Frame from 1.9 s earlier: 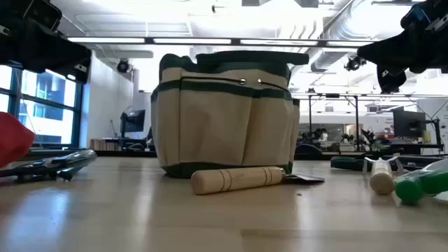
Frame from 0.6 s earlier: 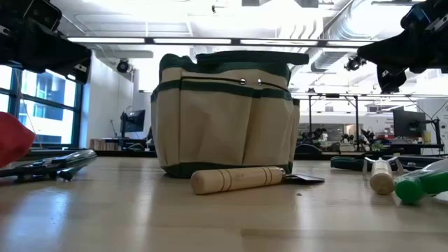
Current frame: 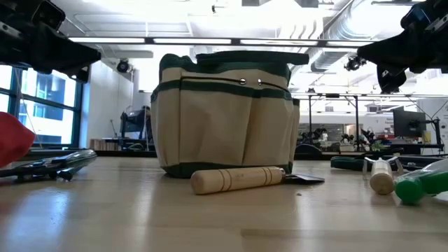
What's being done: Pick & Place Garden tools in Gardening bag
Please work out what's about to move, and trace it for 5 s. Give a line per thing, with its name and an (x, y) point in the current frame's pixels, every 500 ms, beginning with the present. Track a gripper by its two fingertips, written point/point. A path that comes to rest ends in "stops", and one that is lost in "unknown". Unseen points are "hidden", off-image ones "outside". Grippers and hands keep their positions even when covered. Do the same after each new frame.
robot's left gripper: (103, 48)/(100, 47) (101, 48)/(98, 46) (93, 48)/(89, 46) (115, 60)/(112, 58) (141, 53)/(134, 47) (145, 52)/(146, 44) (160, 66)/(161, 55) (181, 75)/(183, 61) (197, 60)/(200, 46) (202, 86)/(204, 75) (205, 78)/(206, 68)
robot's right gripper: (360, 51)/(360, 51) (360, 36)/(360, 36) (365, 27)/(365, 27) (362, 43)/(362, 43) (362, 48)/(358, 54) (361, 49)/(357, 55) (361, 49)/(357, 55) (363, 59)/(358, 65) (363, 63)/(359, 69) stops

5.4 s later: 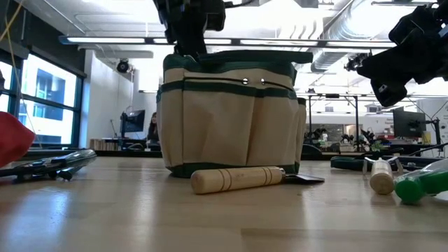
beige and green gardening bag: (232, 114) (232, 114) (226, 114) (225, 114) (223, 115) (222, 115) (221, 115) (220, 115) (218, 115) (214, 102) (210, 96)
robot's left gripper: (206, 73)/(207, 62) (208, 87)/(210, 77) (206, 93)/(208, 82) (206, 103)/(206, 94) (203, 112)/(203, 111) (205, 113)/(205, 113) (214, 98)/(214, 98) (215, 98)/(215, 98) (202, 97)/(202, 97) (204, 78)/(204, 78) (207, 80)/(207, 80)
robot's right gripper: (363, 65)/(359, 70) (363, 71)/(359, 76) (363, 76)/(359, 81) (363, 76)/(359, 82) (364, 76)/(360, 82) (388, 18)/(380, 24) outside (360, 1)/(352, 6) (317, 1)/(308, 14) (303, 73)/(285, 80) (275, 147)/(258, 136)

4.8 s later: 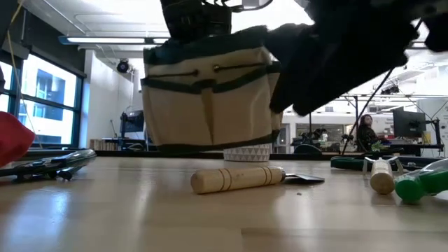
beige and green gardening bag: (212, 94) (209, 99) (208, 102) (207, 102) (209, 102) (221, 98) (239, 88) (249, 79) (252, 76) (255, 73) (255, 71)
wooden-handled trowel: (256, 180) (257, 180) (261, 180) (268, 181) (277, 170) (293, 106) (308, 32) hidden hidden hidden hidden
robot's left gripper: (206, 80)/(206, 80) (203, 81)/(203, 81) (205, 80)/(205, 80) (205, 80)/(205, 80) (205, 80)/(205, 80) (211, 78)/(211, 78) (233, 67)/(233, 67) (234, 66)/(234, 66) (239, 63)/(239, 63) stops
robot's right gripper: (290, 114)/(271, 111) (271, 158)/(255, 147) (284, 198)/(263, 182) (291, 214)/(270, 199) (288, 208)/(282, 203) (274, 88)/(274, 85) outside outside outside outside outside

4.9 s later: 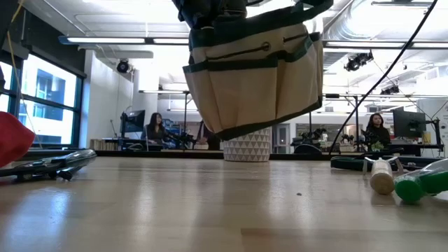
beige and green gardening bag: (255, 74) (256, 60) (256, 46) (256, 36) (256, 39) (255, 42) (255, 43) (255, 42) (255, 41) (248, 45) (238, 50)
wooden-handled trowel: hidden (289, 1) (288, 0) hidden hidden hidden hidden hidden hidden hidden (293, 29)
robot's left gripper: (240, 61)/(240, 61) (242, 58)/(242, 58) (244, 51)/(244, 51) (244, 46)/(244, 46) (244, 46)/(244, 46) (243, 47)/(243, 47) (243, 47)/(243, 47) (243, 46)/(243, 46) (243, 45)/(243, 45) (242, 44)/(242, 44) (227, 49)/(227, 49)

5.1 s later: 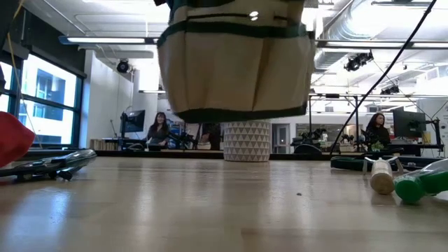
beige and green gardening bag: (237, 51) (203, 59) (184, 65) (176, 70) (172, 77) (172, 83) (174, 82) (178, 81) (181, 78) (186, 73) (193, 82)
wooden-handled trowel: (293, 29) (238, 37) (203, 39) (182, 36) (171, 41) (175, 51) (180, 50) (184, 48) (188, 44) (202, 36) (220, 44)
robot's left gripper: (221, 51)/(221, 51) (192, 54)/(192, 54) (165, 79)/(165, 79) (176, 78)/(176, 78) (173, 80)/(173, 80) (173, 80)/(173, 80) (173, 80)/(173, 80) (179, 79)/(179, 79) (179, 78)/(179, 78) (180, 73)/(180, 73) (186, 85)/(186, 85)
robot's right gripper: outside outside outside outside outside outside outside outside outside outside (393, 46)/(386, 56)

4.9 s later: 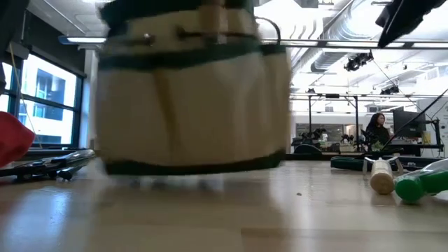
beige and green gardening bag: (193, 80) (197, 91) (199, 91) (199, 92) (199, 90) (199, 90) (204, 89) (208, 89) (209, 89) (211, 90) (214, 93)
wooden-handled trowel: (215, 42) (239, 50) (243, 49) (243, 50) (238, 48) (237, 47) (243, 46) (248, 46) (251, 47) (254, 50) (265, 57)
clear spray bottle with green cap: (435, 181) (435, 181) (435, 181) (443, 180) hidden hidden (442, 11) hidden hidden hidden hidden
robot's left gripper: (186, 82)/(186, 82) (187, 97)/(187, 97) (188, 97)/(188, 97) (188, 97)/(188, 97) (188, 94)/(188, 94) (189, 94)/(189, 94) (191, 94)/(191, 94) (195, 93)/(195, 93) stops
robot's right gripper: (389, 36)/(381, 46) (442, 66)/(415, 91) outside outside outside outside outside outside outside outside outside

